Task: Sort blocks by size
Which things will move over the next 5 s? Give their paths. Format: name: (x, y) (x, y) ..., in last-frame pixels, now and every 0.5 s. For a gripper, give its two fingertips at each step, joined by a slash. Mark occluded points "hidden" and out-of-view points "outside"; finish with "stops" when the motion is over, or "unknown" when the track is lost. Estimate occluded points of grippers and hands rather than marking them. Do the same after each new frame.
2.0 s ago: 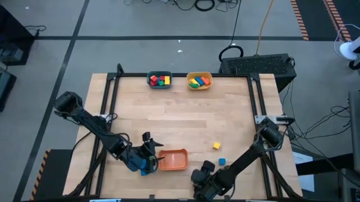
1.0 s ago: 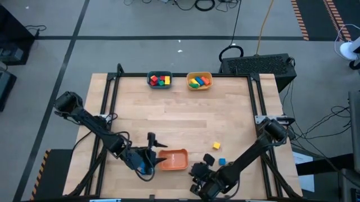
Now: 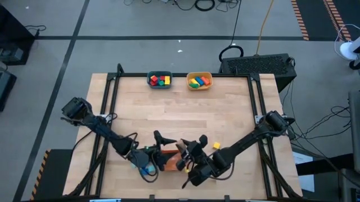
natural wooden cylinder: (181, 146) (181, 144) (181, 144) (181, 143) (180, 141) (180, 140) (179, 139) (182, 127) (187, 103) (192, 89) (195, 77)
robot's left gripper: (177, 141)/(178, 152) (179, 137)/(181, 148) (178, 134)/(180, 146) (180, 134)/(182, 150) (181, 134)/(183, 150) (182, 131)/(184, 145) (182, 131)/(184, 143) (183, 120)/(186, 131) (189, 97)/(191, 109) (189, 77)/(190, 87) (195, 76)/(197, 84)
robot's right gripper: (177, 143)/(181, 140) (177, 141)/(181, 138) (177, 140)/(181, 137) (177, 138)/(181, 135) (177, 135)/(181, 132) (176, 135)/(180, 132) (176, 135)/(180, 132) (187, 132)/(196, 123) (206, 123)/(214, 117) (211, 113)/(220, 107) (216, 107)/(225, 102)

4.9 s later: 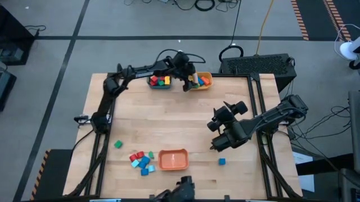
yellow cube: hidden hidden hidden hidden hidden (217, 145) hidden hidden hidden (196, 112) (192, 103)
robot's left gripper: (195, 76)/(196, 85) (194, 76)/(197, 83) (193, 73)/(197, 83) (196, 77)/(198, 89) (188, 84)/(188, 97) (179, 99)/(179, 113) (182, 102)/(182, 116) (184, 105)/(184, 119) (186, 108)/(184, 122) (186, 99)/(189, 111) (188, 96)/(192, 104)
robot's right gripper: (215, 108)/(224, 102) (217, 109)/(226, 103) (217, 109)/(225, 103) (217, 122)/(224, 116) (216, 139)/(222, 132) (216, 146)/(219, 138) (217, 147)/(220, 139) (218, 146)/(219, 141) (204, 135)/(206, 131) (195, 113)/(197, 109) (193, 104)/(194, 100)

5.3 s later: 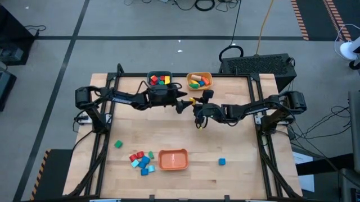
yellow cube: (192, 101) (190, 99) (189, 99) (189, 97) (179, 86) (172, 82) (164, 79) (160, 77) stops
robot's left gripper: (188, 94)/(193, 102) (187, 95)/(193, 103) (189, 97)/(192, 102) (190, 96)/(191, 99) (180, 86)/(182, 88) (163, 75)/(166, 77) (159, 73)/(164, 76) (164, 76)/(169, 81) (177, 88)/(180, 95) (187, 100)/(189, 108) (190, 100)/(192, 109)
robot's right gripper: (192, 102)/(193, 98) (190, 101)/(191, 97) (190, 101)/(191, 97) (190, 100)/(192, 94) (201, 100)/(205, 94) (203, 106)/(207, 100) (202, 111)/(206, 106) (205, 126)/(208, 120) (209, 141)/(210, 134) (217, 157)/(217, 150) (223, 166)/(223, 158)

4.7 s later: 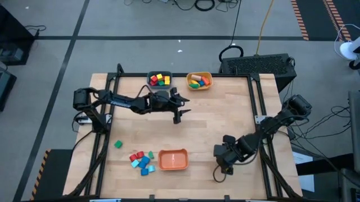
blue cube: hidden hidden hidden hidden (196, 128) (188, 125) (189, 120) (188, 115) (177, 88) (169, 75) (169, 76)
robot's left gripper: (190, 101)/(191, 109) (190, 100)/(192, 109) (188, 104)/(189, 113) (188, 111)/(188, 119) (190, 120)/(188, 129) (191, 120)/(189, 129) (190, 115)/(189, 122) (190, 114)/(189, 119) (177, 87)/(179, 91) (167, 74)/(170, 78) (167, 74)/(170, 79)
robot's right gripper: (221, 161)/(221, 154) (223, 166)/(223, 158) (222, 163)/(222, 158) (212, 147)/(213, 143) (198, 130)/(199, 126) (189, 127)/(190, 123) (189, 122)/(190, 118) (189, 123)/(191, 116) (200, 119)/(205, 111) (195, 120)/(201, 112) (194, 120)/(199, 112)

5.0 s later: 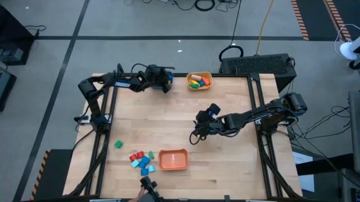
green block: (118, 144) (118, 144) (118, 144) (118, 144) hidden hidden hidden hidden hidden hidden (144, 140)
robot's left gripper: (167, 74)/(170, 79) (161, 75)/(166, 81) (160, 92)/(163, 100) (156, 112)/(159, 120) (152, 132)/(153, 140) (136, 136)/(139, 144) (120, 141)/(126, 146) (118, 140)/(124, 145) (114, 142)/(121, 147) (120, 141)/(124, 144) (138, 138)/(141, 142)
robot's right gripper: (194, 120)/(199, 112) (187, 126)/(191, 118) (175, 132)/(177, 123) (173, 135)/(174, 125) (172, 136)/(173, 127) (173, 136)/(174, 127) (173, 134)/(174, 124) (173, 133)/(174, 123) (173, 133)/(174, 123) (173, 133)/(174, 123) (180, 124)/(183, 115)

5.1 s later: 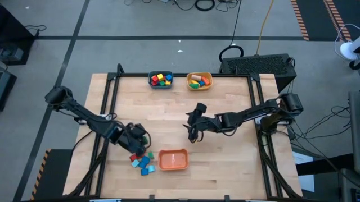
green block: (144, 140) (161, 145) (169, 154) (169, 158) stops
robot's left gripper: (145, 138)/(147, 142) (164, 143)/(164, 148) (171, 150)/(171, 156) (166, 156)/(165, 161) (151, 151)/(151, 157) (152, 150)/(150, 157) (155, 149)/(151, 156) (155, 154)/(154, 156) (155, 151)/(155, 152) (147, 143)/(152, 149) (142, 145)/(147, 150)
robot's right gripper: (183, 124)/(186, 114) (185, 125)/(188, 116) (185, 128)/(188, 118) (185, 129)/(188, 120) stops

